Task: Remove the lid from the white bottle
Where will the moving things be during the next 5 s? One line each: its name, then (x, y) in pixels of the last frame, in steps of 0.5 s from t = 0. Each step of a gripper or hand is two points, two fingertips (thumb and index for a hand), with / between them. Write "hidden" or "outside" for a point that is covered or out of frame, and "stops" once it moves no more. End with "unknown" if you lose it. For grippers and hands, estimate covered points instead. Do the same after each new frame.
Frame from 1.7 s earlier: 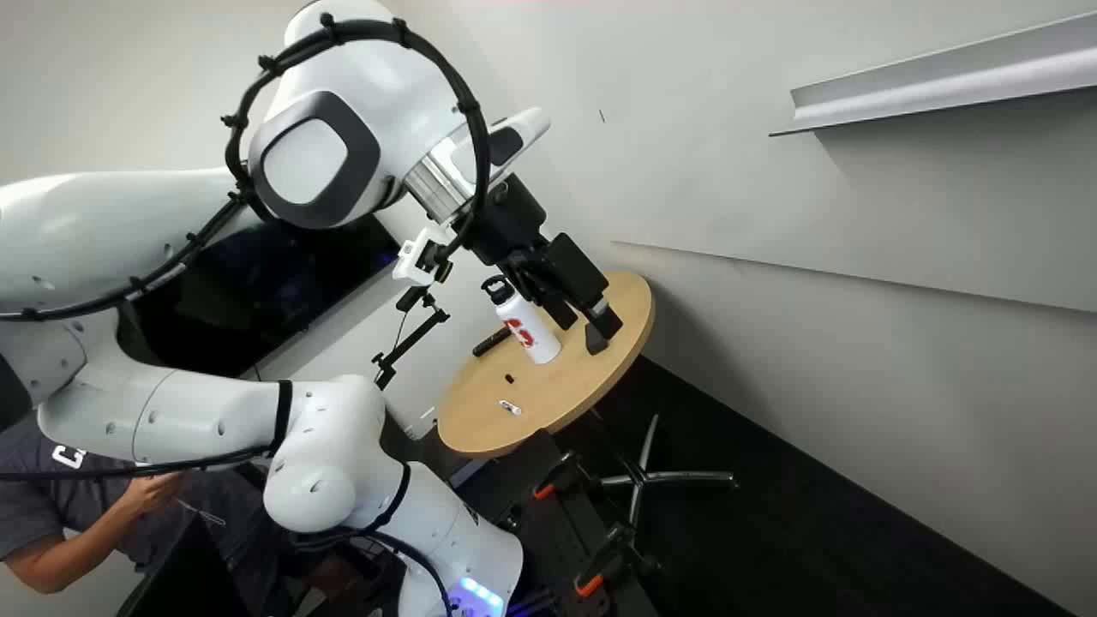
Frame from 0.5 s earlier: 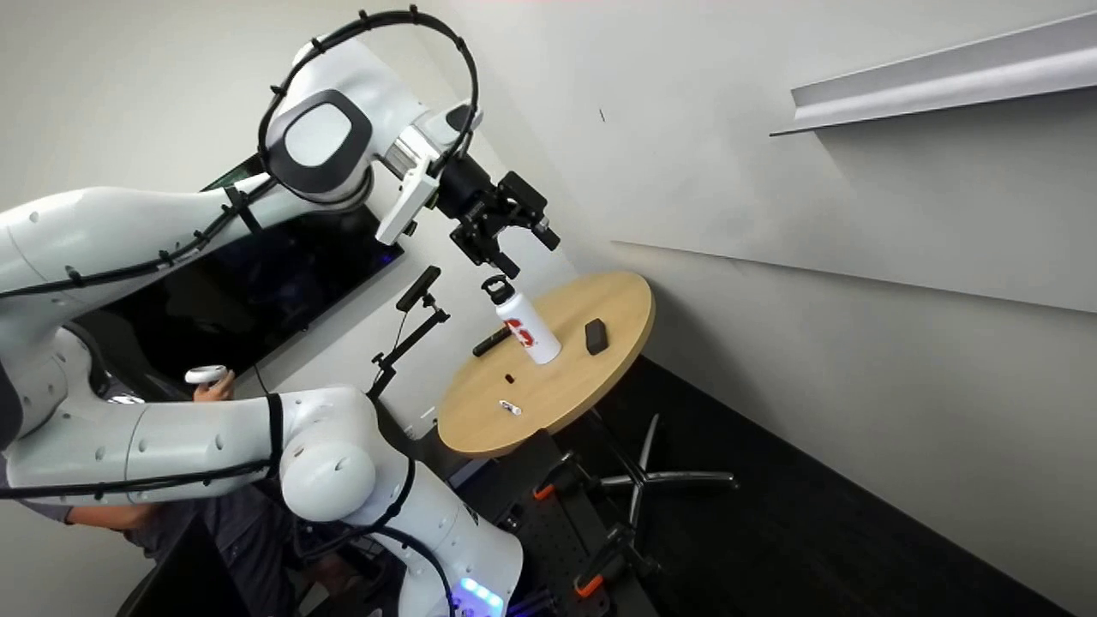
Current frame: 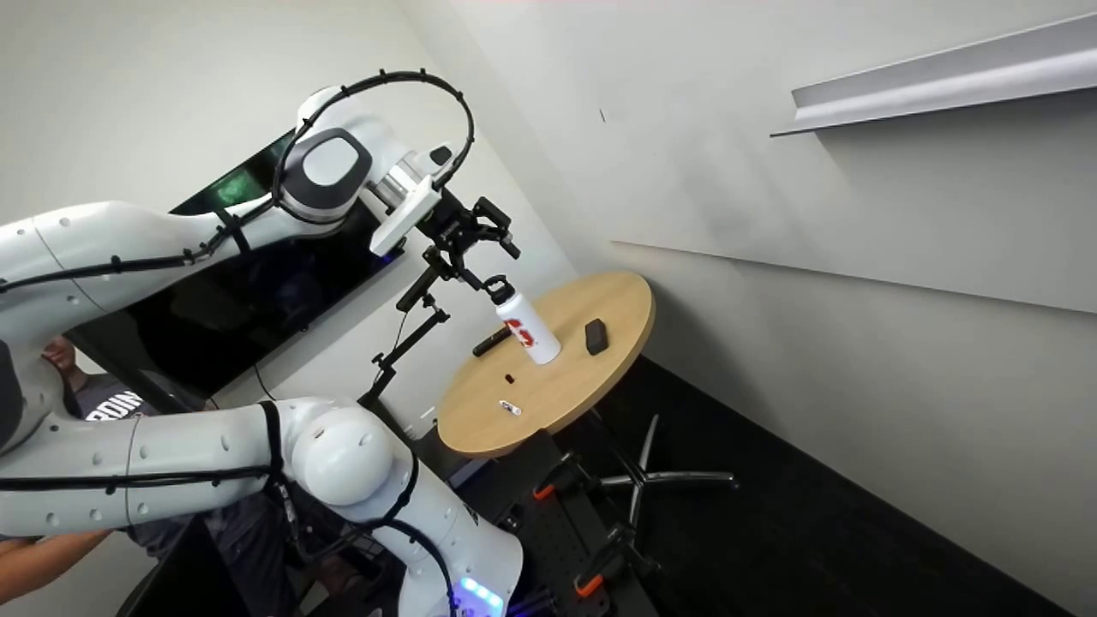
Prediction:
human hand: (123, 490)/(137, 497) (144, 485)/(156, 491) (166, 474)/(179, 479) (190, 439)/(206, 443) (144, 452)/(163, 450) (152, 452)/(171, 452) (170, 443)/(188, 443) (177, 443)/(193, 443) (181, 445)/(197, 445) (180, 446)/(197, 446) (172, 451)/(191, 452)
gripper: (518, 256)/(482, 285) (520, 256)/(484, 286) (501, 243)/(475, 277) (493, 233)/(474, 263) (486, 246)/(470, 271) (486, 248)/(470, 272) (490, 257)/(477, 280) (495, 264)/(480, 284) (497, 268)/(482, 286) (499, 275)/(490, 288) (496, 281)/(493, 285)

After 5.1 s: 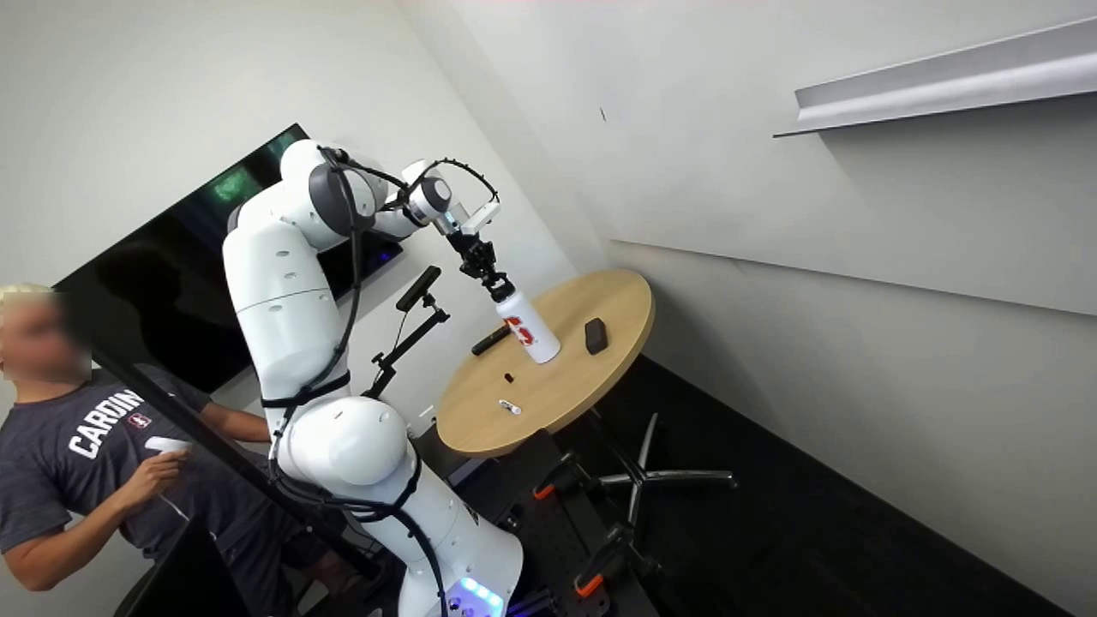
black bottle lid: (499, 288) (498, 288) (491, 282) (481, 268) (498, 287) (516, 327) (533, 370) (537, 372) (546, 378) stops
human hand: (170, 452)/(189, 454) (154, 452)/(176, 454) (119, 446)/(142, 447) (77, 500)/(99, 503) (62, 586)/(79, 599) (77, 601)/(93, 613) (96, 605)/(111, 615) (132, 586)/(148, 598) (135, 588)/(150, 600) (44, 572)/(58, 583) (9, 557)/(24, 565)
gripper: (496, 281)/(493, 285) (495, 282)/(492, 285) (488, 277)/(485, 281) (476, 261)/(473, 265) (493, 275)/(488, 280) (525, 326)/(520, 332) (530, 360)/(524, 365) (534, 361)/(528, 366) (543, 366)/(537, 371) (547, 361)/(531, 373) (518, 334)/(494, 359)

